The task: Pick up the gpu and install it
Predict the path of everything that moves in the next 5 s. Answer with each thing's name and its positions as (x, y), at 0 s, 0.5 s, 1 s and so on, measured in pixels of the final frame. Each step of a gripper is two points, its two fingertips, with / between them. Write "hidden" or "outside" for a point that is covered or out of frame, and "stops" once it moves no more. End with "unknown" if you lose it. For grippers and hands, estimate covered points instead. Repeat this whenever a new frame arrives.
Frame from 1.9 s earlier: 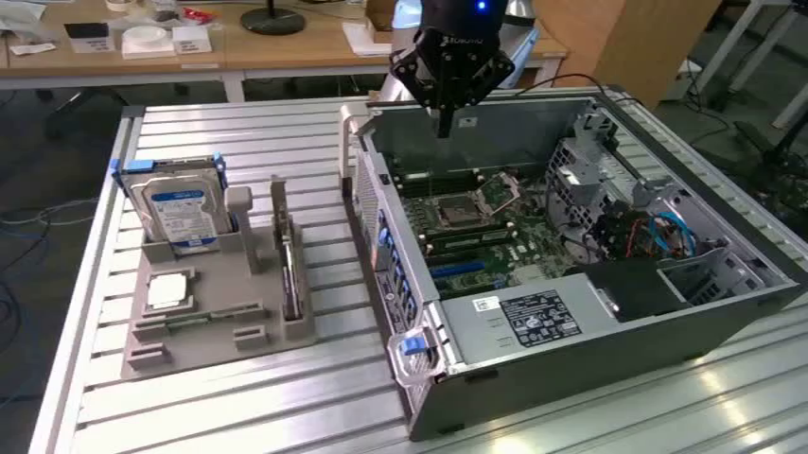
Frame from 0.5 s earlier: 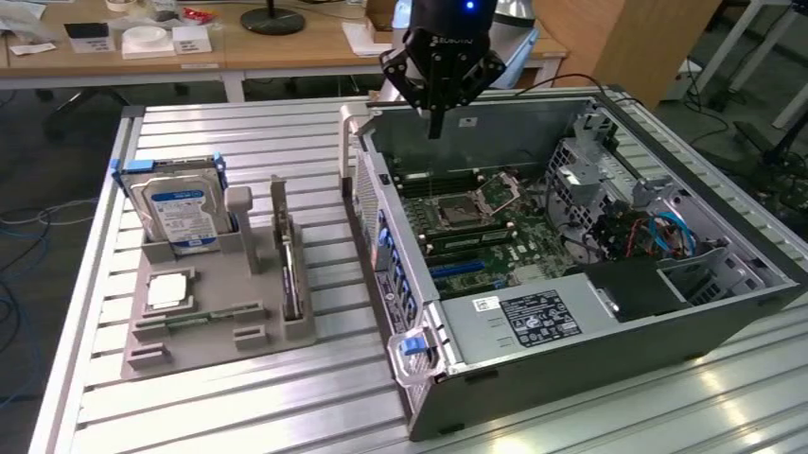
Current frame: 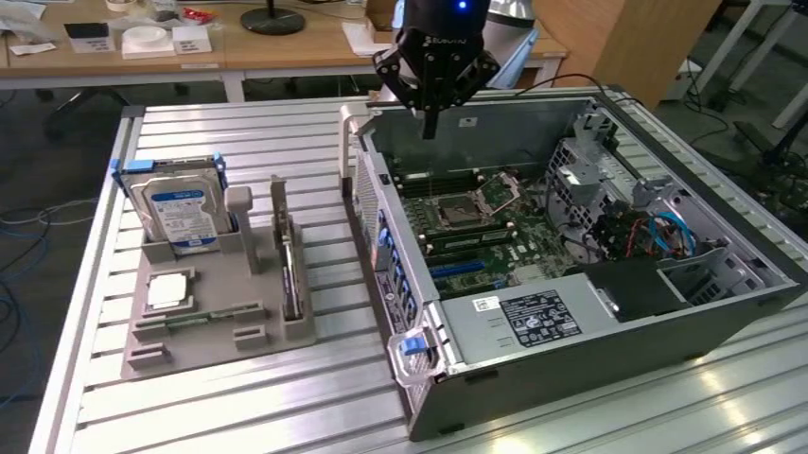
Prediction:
gripper: (424, 134)/(424, 134) (419, 135)/(419, 135) (414, 135)/(414, 135) (409, 136)/(409, 136) (405, 136)/(404, 136) (399, 137)/(399, 137) (393, 137)/(393, 137) (387, 138)/(387, 138) (381, 138)/(381, 138) (376, 139)/(375, 139) (370, 139)/(369, 139)

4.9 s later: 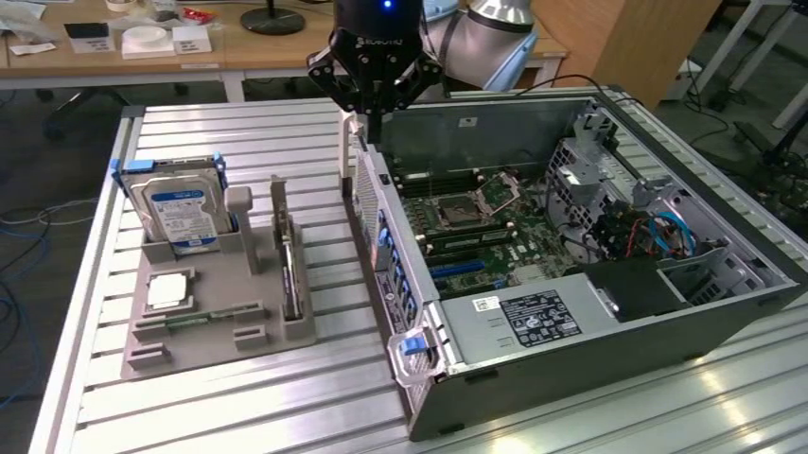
gripper: (371, 139)/(370, 139) (365, 140)/(364, 140) (358, 140)/(358, 140) (351, 141)/(351, 141) (345, 142)/(344, 142) (339, 142)/(338, 142) (332, 143)/(332, 143) (326, 144)/(325, 144) (319, 144)/(319, 144) (313, 145)/(312, 145) (305, 145)/(305, 145)

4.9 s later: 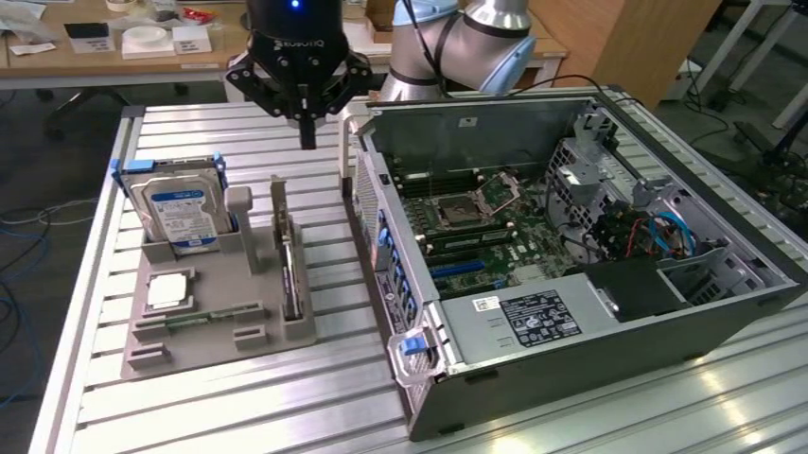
gripper: (307, 145)/(306, 145) (300, 146)/(299, 146) (293, 147)/(292, 147) (285, 147)/(284, 148) (277, 148)/(276, 148) (268, 149)/(267, 149) (264, 149)/(263, 149) (264, 149)/(263, 149) (264, 149)/(263, 149) (267, 149)/(260, 150) (276, 149)/(250, 150)

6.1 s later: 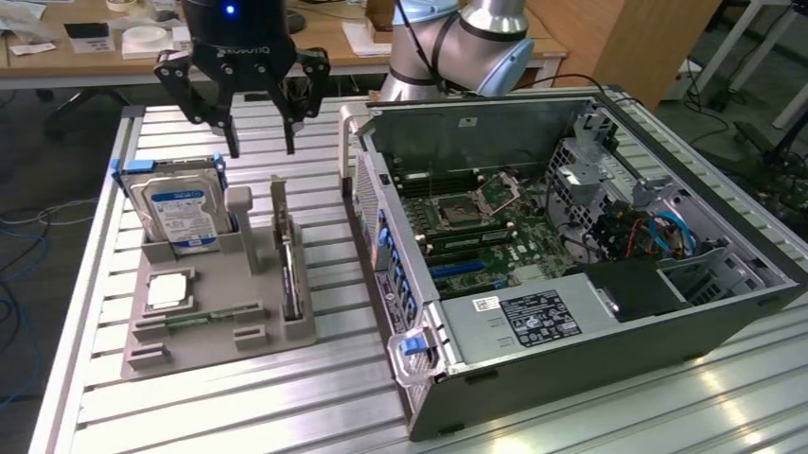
gripper: (288, 151)/(237, 155) (286, 158)/(236, 162) (287, 164)/(237, 168) (287, 166)/(237, 171) (287, 167)/(237, 172) (287, 168)/(237, 174) (288, 169)/(238, 175) (288, 170)/(238, 176) (288, 175)/(239, 180) (289, 180)/(239, 186) (289, 183)/(240, 189)

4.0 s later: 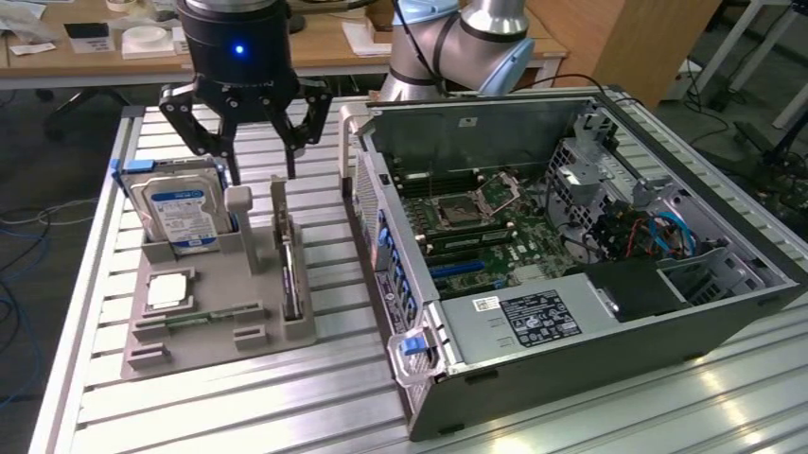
gripper: (288, 175)/(239, 180) (289, 180)/(239, 186) (289, 183)/(240, 189) (289, 185)/(240, 191) (290, 187)/(241, 194) (290, 191)/(242, 198) (291, 196)/(243, 202) (291, 200)/(243, 206) (292, 202)/(244, 208) stops

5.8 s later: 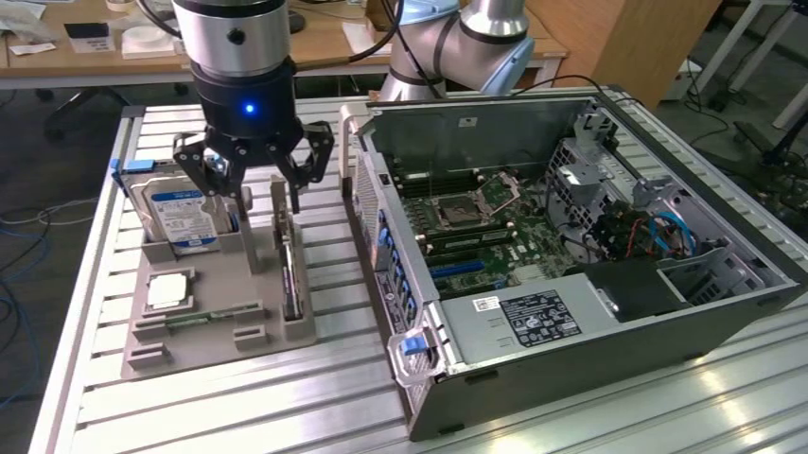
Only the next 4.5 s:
gripper: (292, 209)/(245, 216) (293, 211)/(246, 218) (293, 213)/(246, 220) (293, 216)/(247, 223) (294, 219)/(248, 226) (294, 223)/(249, 230) (294, 225)/(249, 232) (295, 227)/(250, 234) stops

